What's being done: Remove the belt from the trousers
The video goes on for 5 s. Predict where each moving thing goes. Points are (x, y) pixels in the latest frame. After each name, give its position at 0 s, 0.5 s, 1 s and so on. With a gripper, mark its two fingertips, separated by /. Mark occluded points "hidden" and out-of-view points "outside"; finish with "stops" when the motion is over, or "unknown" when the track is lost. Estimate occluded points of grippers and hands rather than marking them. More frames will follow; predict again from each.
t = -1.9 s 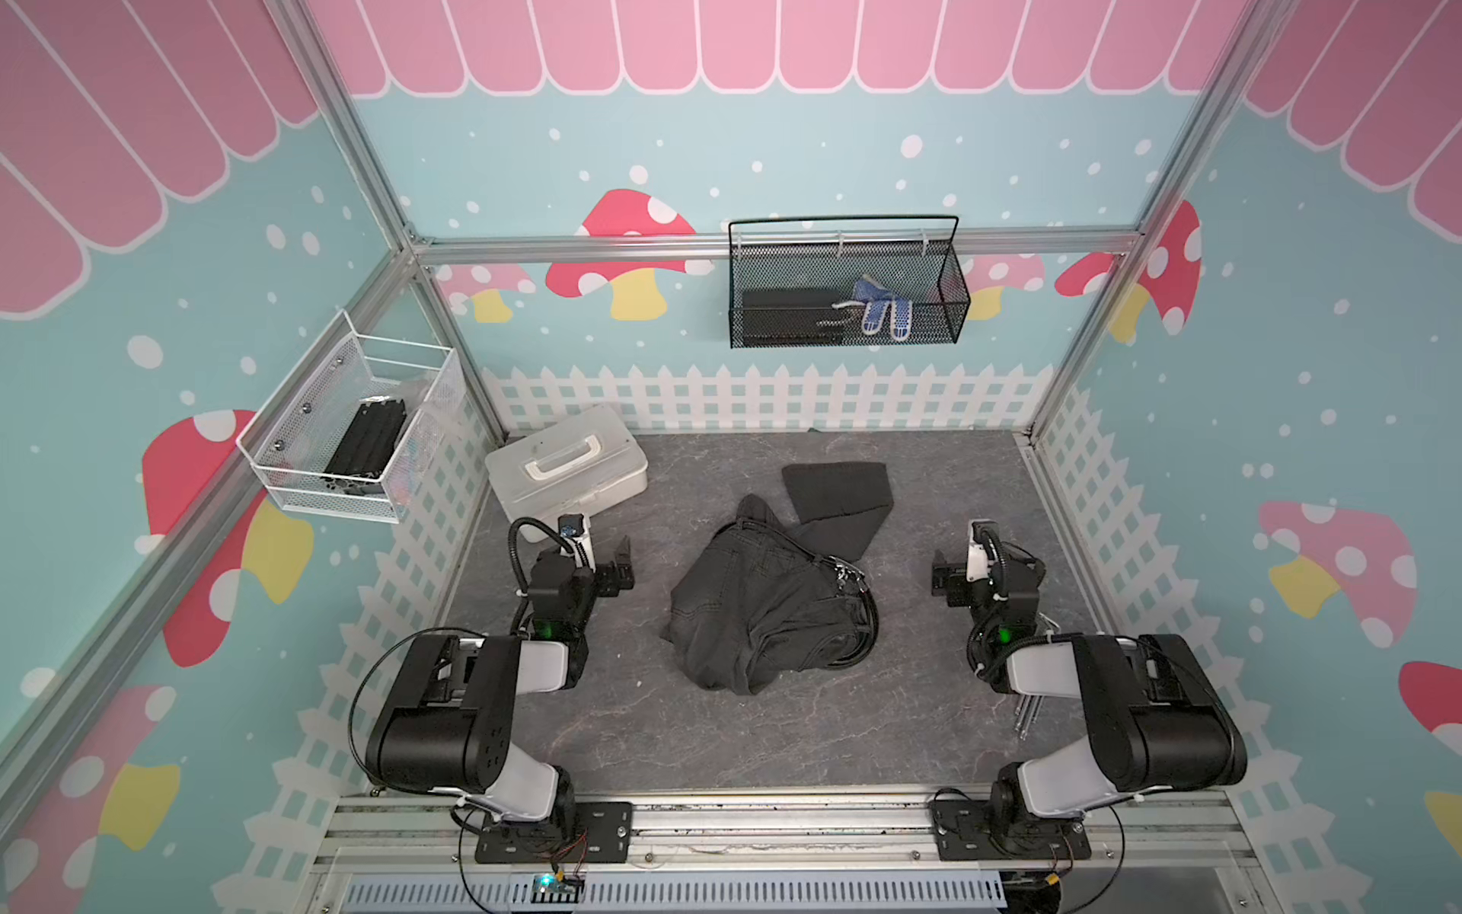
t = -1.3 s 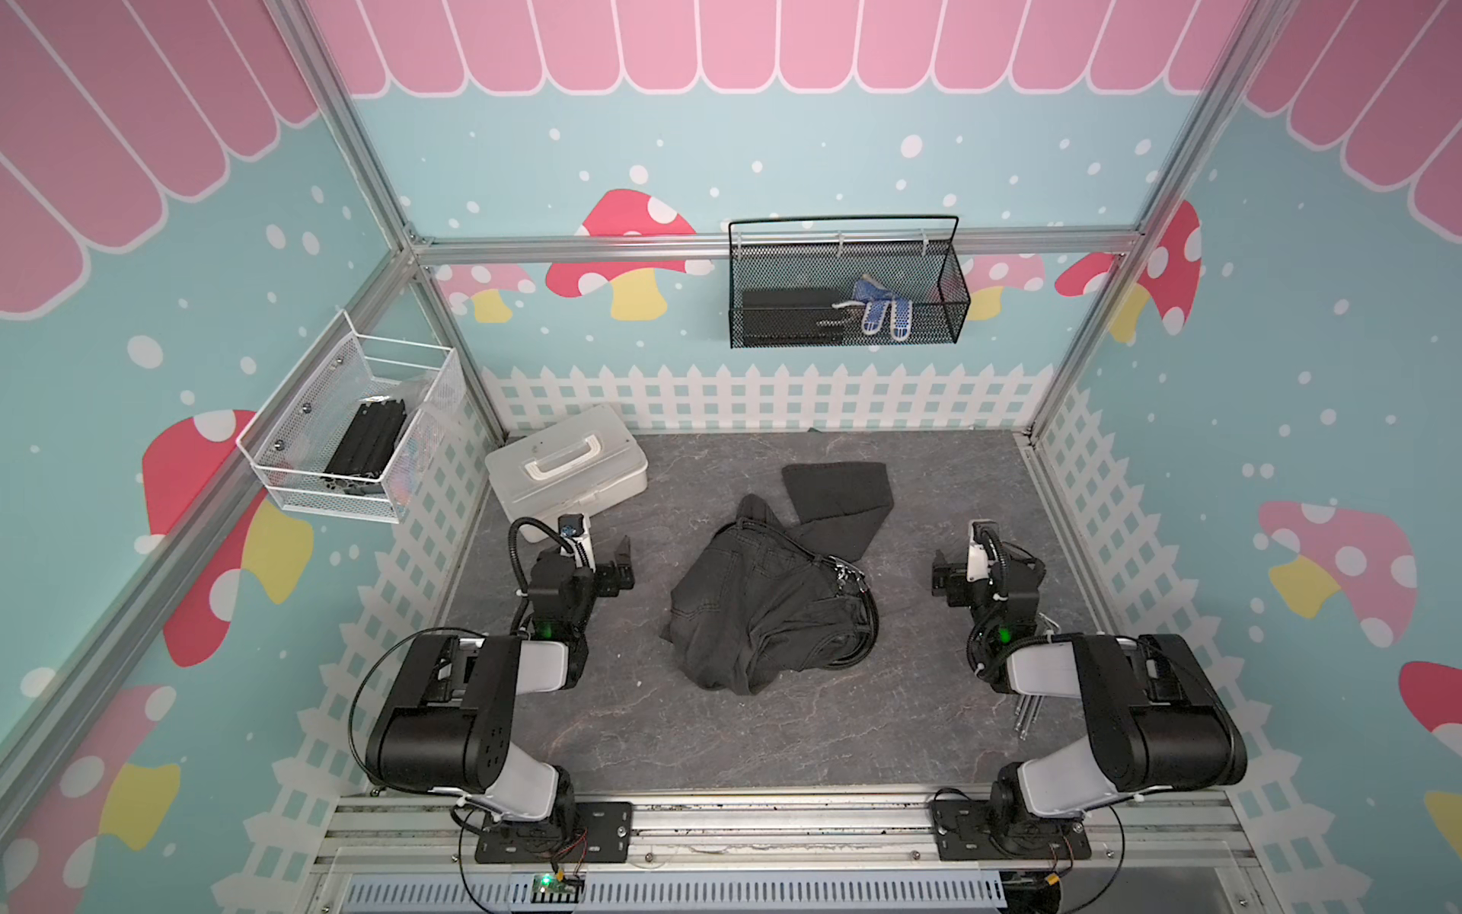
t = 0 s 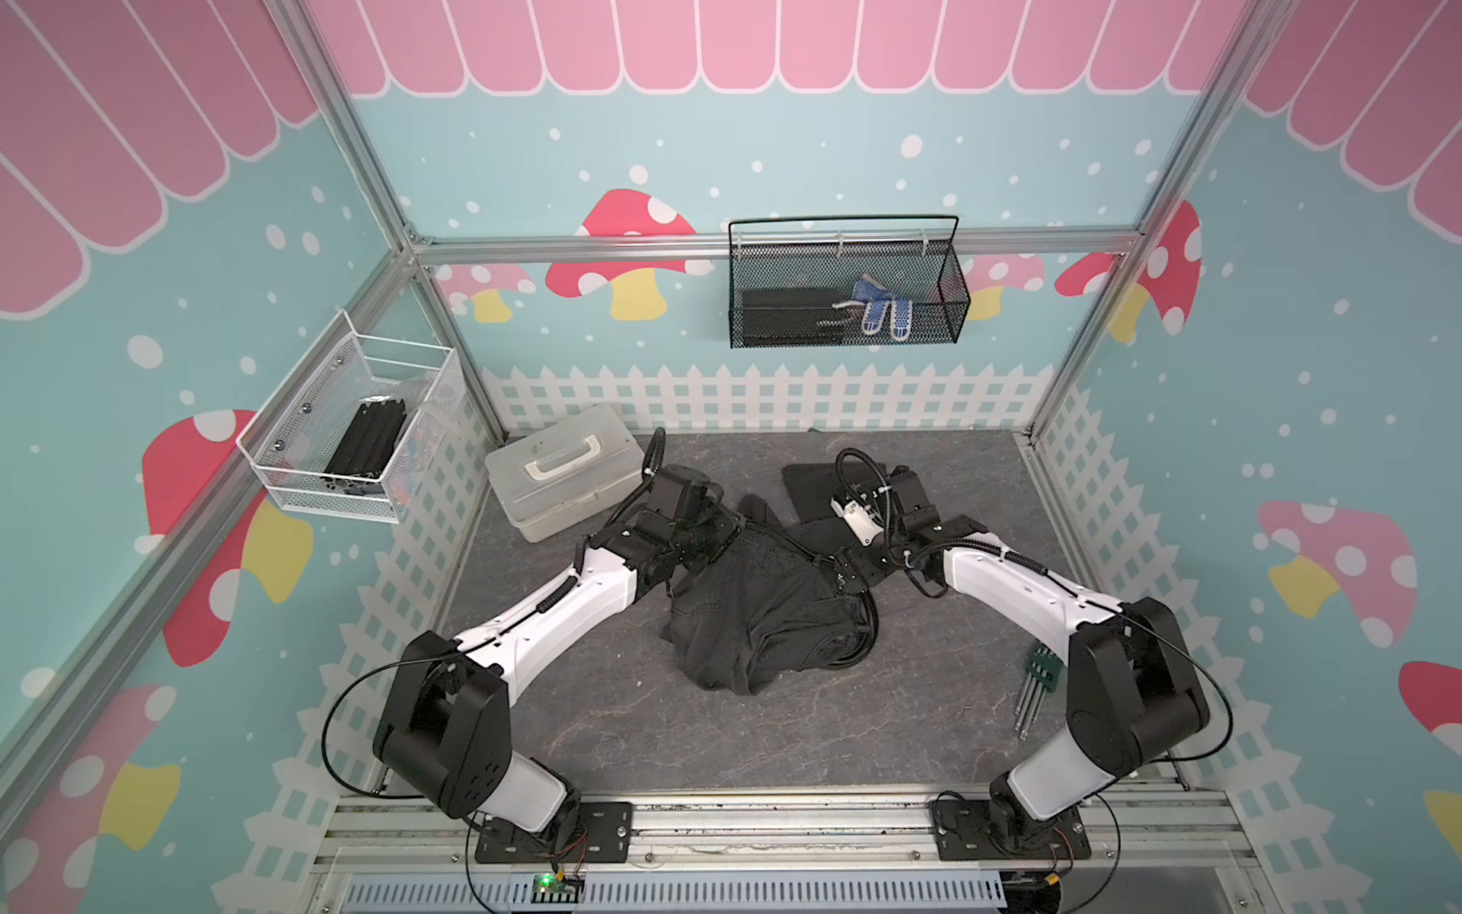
robot's left gripper: (730, 538)/(743, 521) (735, 546)/(748, 529) (744, 538)/(756, 521) (751, 538)/(764, 522) (754, 536)/(766, 520) (757, 536)/(769, 521) (760, 537)/(772, 523) (761, 536)/(773, 522) (780, 537)/(789, 526) (789, 539)/(795, 532) (796, 539)/(796, 539)
robot's right gripper: (838, 567)/(873, 542) (831, 568)/(856, 550) (832, 566)/(848, 554) (834, 569)/(843, 561) stops

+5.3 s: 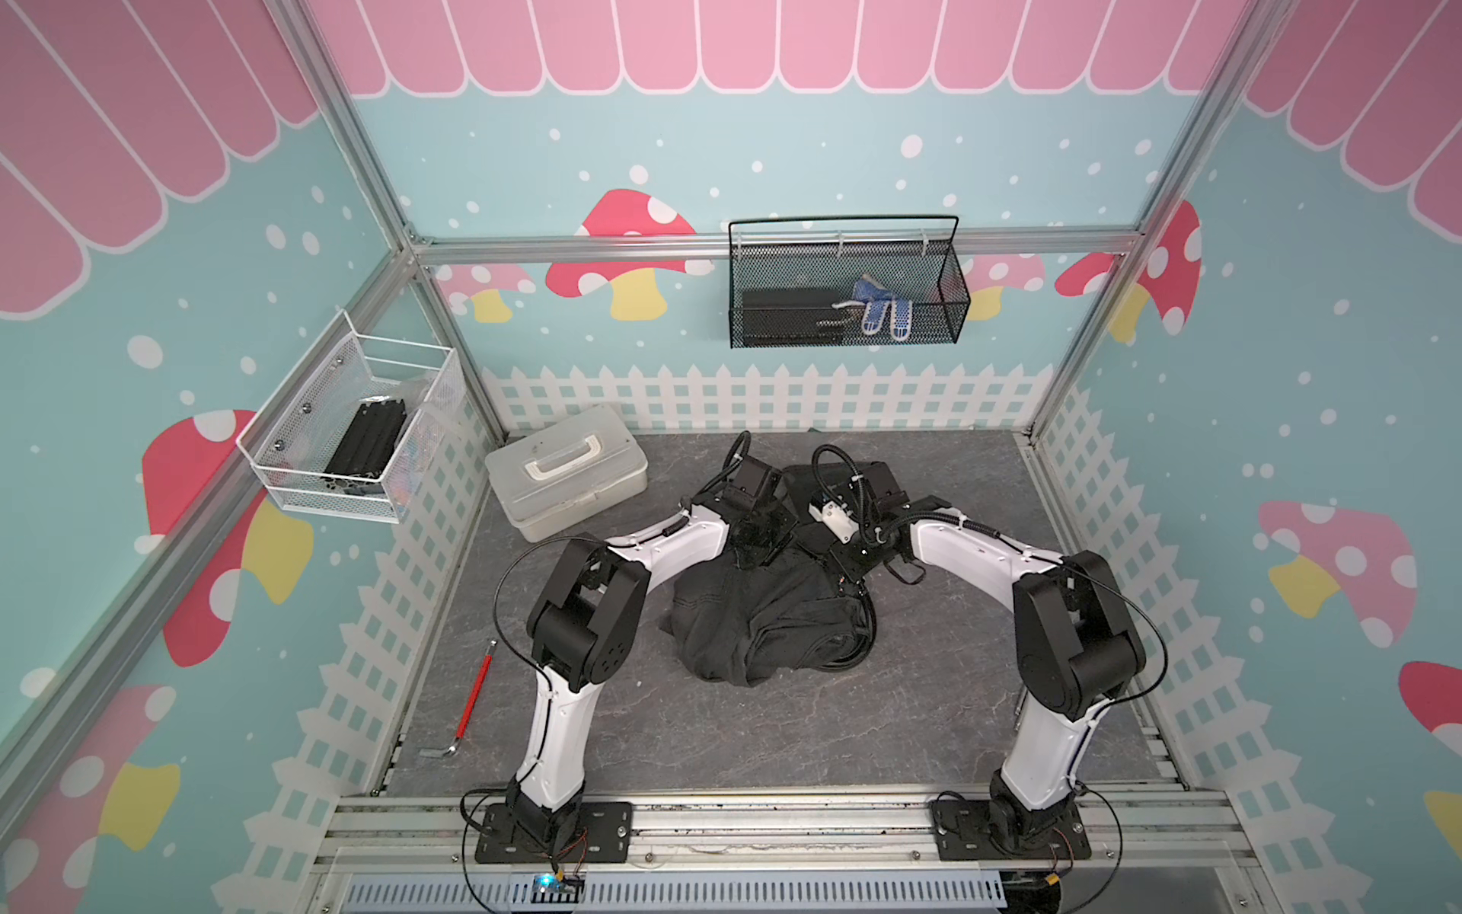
dark grey trousers: (770, 580) (769, 578) (768, 577) (759, 567) (720, 548) stops
black leather belt: (831, 583) (829, 579) (826, 575) (813, 560) (776, 531) (793, 542) (801, 548) stops
robot's left gripper: (795, 539)/(795, 539) (794, 540)/(794, 540) (792, 537)/(792, 537) (762, 488)/(762, 488) (694, 462)/(694, 462) (712, 487)/(717, 480) (799, 536)/(807, 528) (816, 544)/(823, 535) (827, 533)/(834, 524) stops
robot's right gripper: (830, 566)/(840, 558) (834, 564)/(839, 561) (835, 563)/(838, 561) (838, 549)/(840, 547) (838, 542)/(841, 541) (856, 558)/(859, 557) stops

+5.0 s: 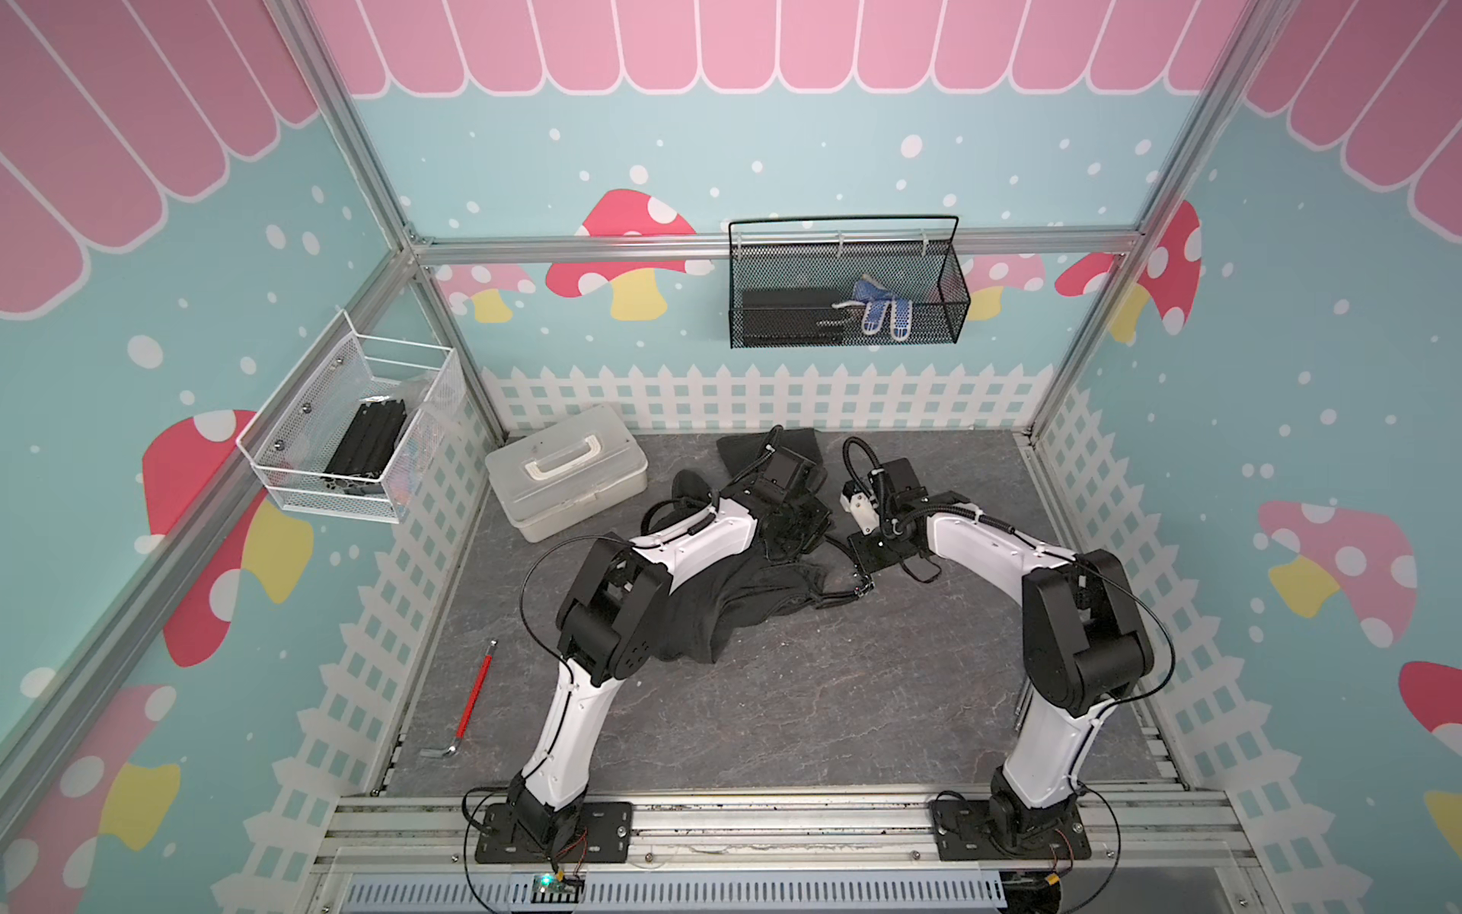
dark grey trousers: (722, 551) (722, 551) (722, 551) (722, 551) (720, 550) (719, 549) (716, 546) (709, 535) (699, 535) (690, 543) (688, 551)
black leather belt: (804, 551) (804, 551) (804, 551) (804, 551) (807, 542) (809, 533) (806, 519) (782, 484) (778, 488) (787, 516) (795, 537)
robot's left gripper: (827, 537)/(834, 527) (827, 536)/(834, 528) (821, 550)/(827, 542) (823, 540)/(829, 532) (822, 541)/(822, 541) (809, 510)/(809, 510) (790, 475)/(790, 475) (778, 467)/(778, 467) (726, 449)/(726, 449) (774, 521)/(774, 521) (779, 524)/(779, 524)
robot's right gripper: (856, 559)/(858, 558) (855, 562)/(857, 561) (855, 562)/(857, 561) (855, 561)/(857, 560) (856, 561)/(857, 561) (846, 547)/(847, 546) (844, 534)/(845, 534) (841, 528)/(842, 528) (852, 581)/(854, 580) (836, 549)/(854, 543) (843, 529)/(862, 531)

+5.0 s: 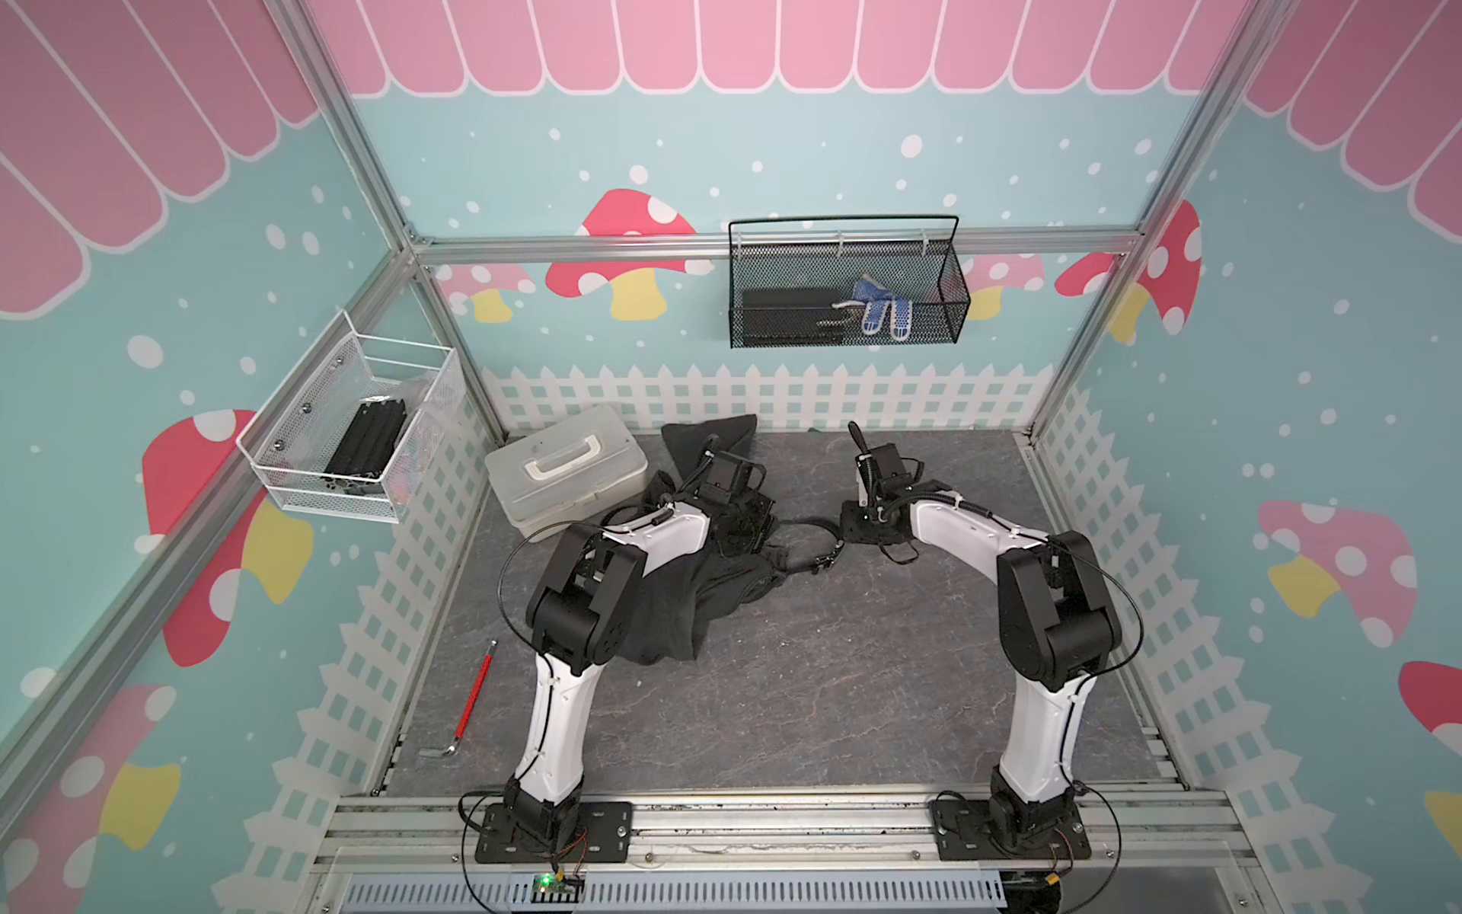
black leather belt: (795, 537) (795, 537) (794, 537) (791, 537) (792, 528) (795, 512) (793, 504) (791, 497) (785, 504) (781, 517) (778, 520)
robot's left gripper: (779, 524)/(779, 524) (776, 526)/(776, 526) (775, 524)/(775, 524) (774, 524)/(774, 524) (770, 489)/(770, 489) (776, 471)/(776, 471) (749, 473)/(749, 473) (729, 468)/(729, 468) (748, 476)/(763, 452) (718, 556)/(753, 565) (687, 567)/(717, 584)
robot's right gripper: (843, 529)/(863, 531) (843, 527)/(862, 531) (834, 534)/(849, 537) (834, 534)/(841, 536) (829, 530)/(831, 531) (823, 524)/(825, 525) (820, 538)/(831, 540) (821, 556)/(834, 558) (811, 536)/(827, 535) (786, 548)/(801, 540) (789, 567)/(803, 560)

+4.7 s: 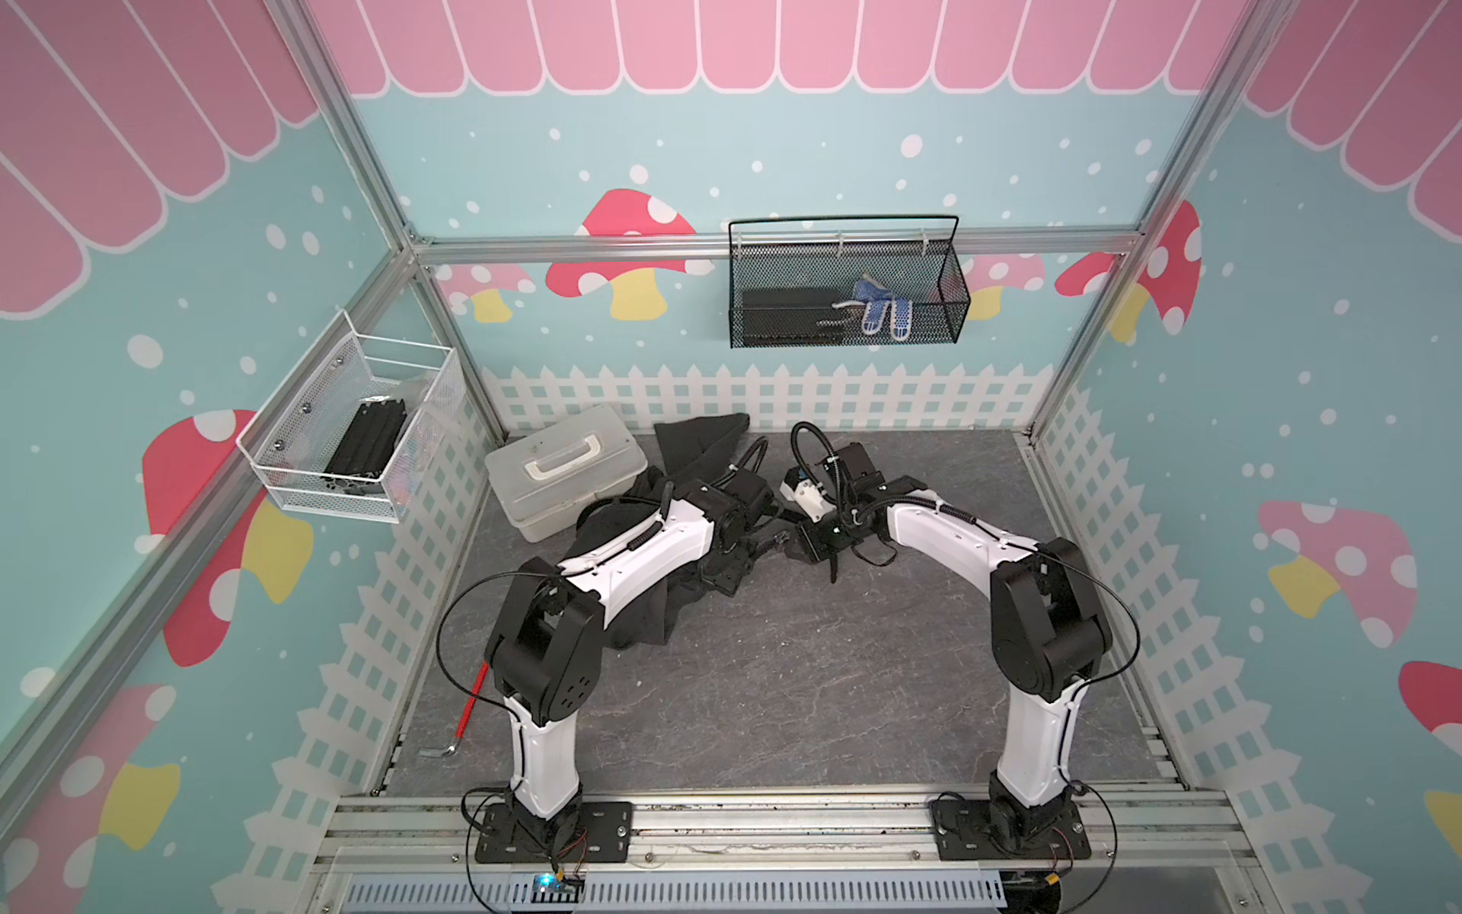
dark grey trousers: (667, 537) (667, 540) (701, 548) (734, 548) (739, 546) (740, 556) (746, 563) (749, 564) (752, 566) (775, 563) (814, 564)
black leather belt: (781, 519) (776, 520) (784, 502) (795, 479) (799, 475) (808, 484) (830, 500) (841, 507) (837, 505) (813, 488) (747, 431)
robot's left gripper: (690, 567)/(723, 583) (695, 585)/(707, 591) (759, 580)/(759, 580) (806, 543)/(817, 527) (773, 511)/(794, 499) (769, 506)/(790, 497) (799, 526)/(821, 518) (819, 531)/(841, 523) (842, 533)/(845, 533) (772, 434)/(775, 431) (658, 335)/(661, 331)
robot's right gripper: (787, 553)/(801, 545) (784, 561)/(798, 555) (807, 538)/(824, 537) (814, 539)/(832, 539) (802, 533)/(817, 534) (806, 559)/(807, 559) (821, 579)/(822, 579) (816, 575)/(816, 575) (812, 580)/(813, 580) (843, 571)/(844, 571) (895, 561)/(896, 561)

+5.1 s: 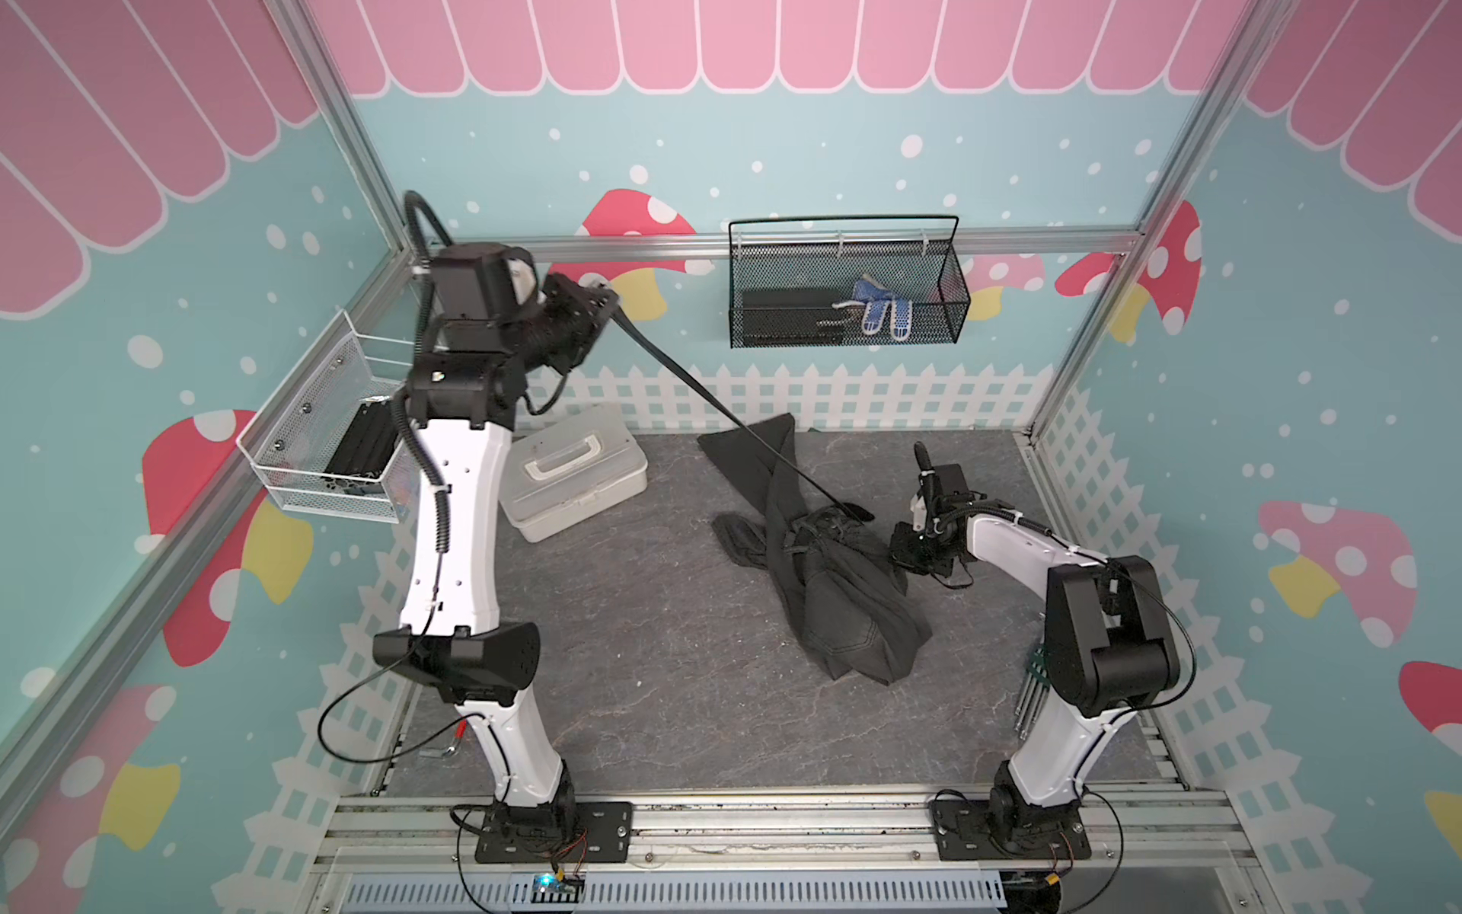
black leather belt: (731, 418) (555, 354) (658, 426) (715, 538) (733, 604) (745, 622) (747, 617) (742, 599) (738, 580) (747, 594) (744, 563)
robot's left gripper: (609, 303)/(611, 299) (273, 201)/(269, 194) (374, 211)/(370, 205) (708, 490)/(712, 488) (686, 579)/(692, 579) (721, 507)/(750, 513) (823, 532)/(847, 544) (814, 512)/(814, 512) (757, 460)/(757, 460) (749, 390)/(749, 390) (753, 349)/(776, 349)
robot's right gripper: (898, 563)/(899, 564) (927, 570)/(928, 570) (929, 567)/(929, 567) (932, 564)/(933, 565) (929, 564)/(930, 564) (926, 571)/(927, 572) (925, 571)/(926, 571) (924, 571)/(925, 571) (903, 555)/(903, 555) (907, 561)/(907, 562) (914, 568)/(914, 568)

